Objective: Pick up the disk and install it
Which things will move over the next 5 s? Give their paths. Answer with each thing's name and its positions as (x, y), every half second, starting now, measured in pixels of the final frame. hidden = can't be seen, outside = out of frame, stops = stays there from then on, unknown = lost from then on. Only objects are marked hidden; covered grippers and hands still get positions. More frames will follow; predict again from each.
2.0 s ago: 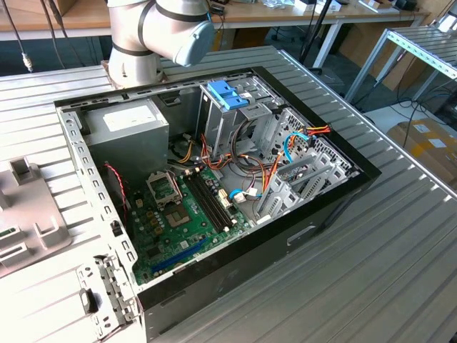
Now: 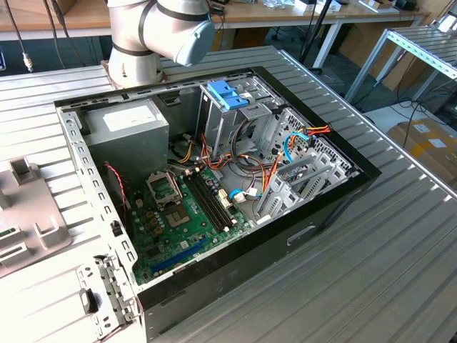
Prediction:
hard disk in blue caddy: (1, 61) (2, 56) (3, 51) (5, 47) (6, 44) (7, 42) (8, 40) (10, 40) (11, 40) stops

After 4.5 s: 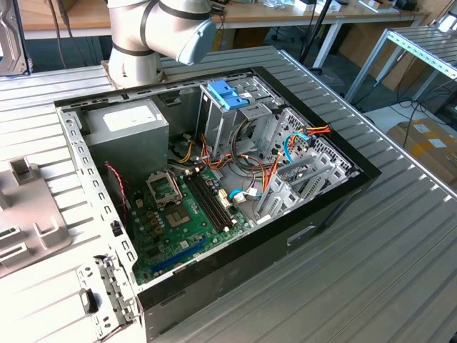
hard disk in blue caddy: (13, 41) (14, 42) (16, 44) (17, 44) (18, 45) (19, 46) (20, 46) (21, 47) stops

